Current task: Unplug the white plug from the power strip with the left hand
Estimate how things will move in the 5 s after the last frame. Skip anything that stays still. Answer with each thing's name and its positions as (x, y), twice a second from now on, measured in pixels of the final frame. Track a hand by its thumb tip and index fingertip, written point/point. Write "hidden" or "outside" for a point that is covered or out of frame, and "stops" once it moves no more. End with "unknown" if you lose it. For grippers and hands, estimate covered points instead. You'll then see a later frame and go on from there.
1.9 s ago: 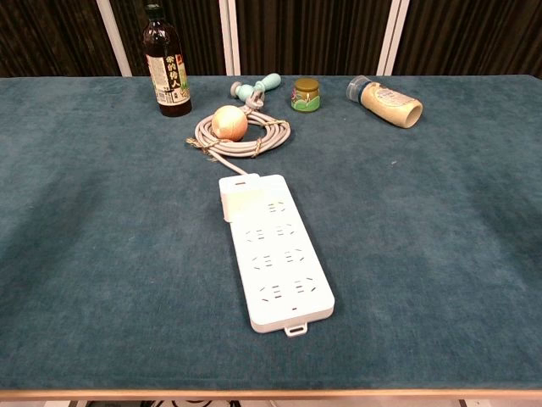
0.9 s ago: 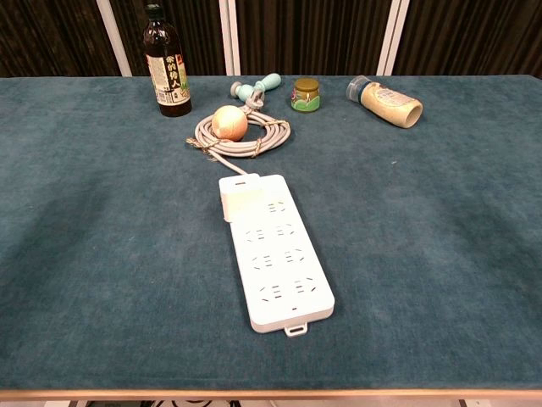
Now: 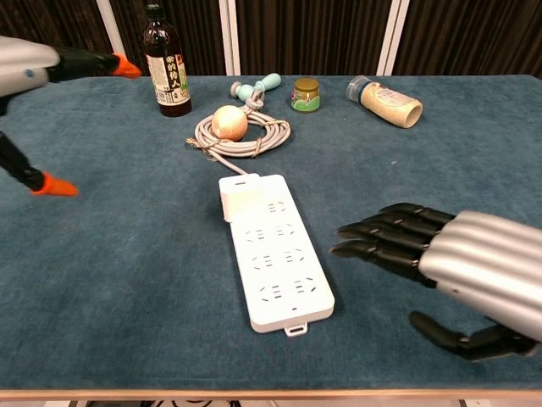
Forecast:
left robot hand: (76, 192)/(139, 74) (157, 204)/(223, 98) (197, 218)/(261, 125) (219, 232)/(280, 158) (228, 238)/(285, 181) (213, 231)/(268, 183) (223, 231)/(267, 194) (225, 231)/(264, 199) (226, 231)/(263, 201) (229, 229)/(263, 202) (231, 227)/(265, 202)
right robot hand: (412, 316)/(330, 251) (350, 324)/(278, 272) (315, 330)/(248, 280) (316, 336)/(249, 283) (319, 337)/(252, 285) (322, 339)/(254, 286) (324, 340)/(256, 286) (328, 340)/(260, 287) (331, 338)/(265, 285) (334, 336)/(268, 283) (334, 335)/(270, 280)

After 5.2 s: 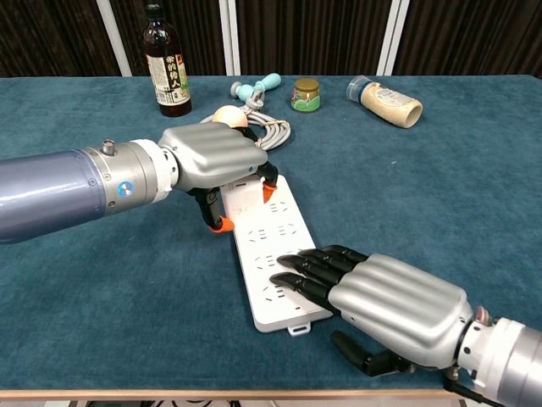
white plug: (242, 198) (248, 195) (240, 199) (238, 198) (238, 199) (237, 201) (243, 200) (235, 201) (245, 198) (242, 188) (247, 158)
left robot hand: (232, 226)/(266, 201) (246, 220)/(270, 196) (239, 223)/(263, 198) (237, 221)/(261, 195) (239, 221)/(261, 196) (238, 220)/(258, 195) (245, 217)/(265, 192) (239, 218)/(257, 193) (249, 215)/(267, 191) (247, 204)/(263, 182) (252, 174)/(267, 153)
right robot hand: (334, 335)/(270, 279) (335, 337)/(272, 280) (333, 339)/(269, 282) (330, 343)/(267, 283) (331, 346)/(267, 287) (329, 348)/(265, 289) (331, 348)/(266, 289) (331, 349)/(266, 291) (330, 351)/(266, 291) (333, 353)/(267, 293) (336, 337)/(271, 278)

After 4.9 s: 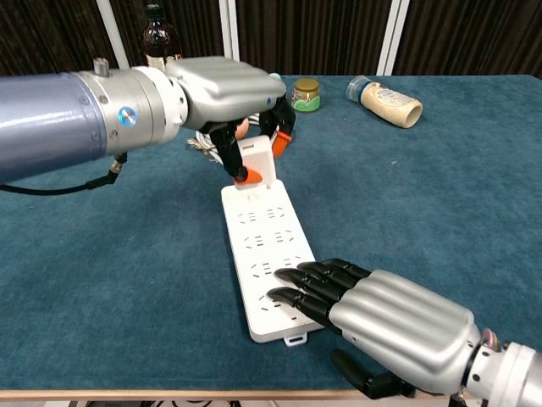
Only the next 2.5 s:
white plug: (254, 162) (217, 143) (152, 164) (110, 184) (80, 200) (80, 200)
left robot hand: (260, 178)/(275, 156) (222, 158)/(235, 139) (158, 176)/(169, 155) (124, 180)/(144, 147) (111, 175)/(138, 121) outside
right robot hand: (335, 353)/(268, 294) (340, 276)/(284, 211) (395, 187)/(349, 114) (458, 173)/(415, 98) (494, 165)/(452, 88) outside

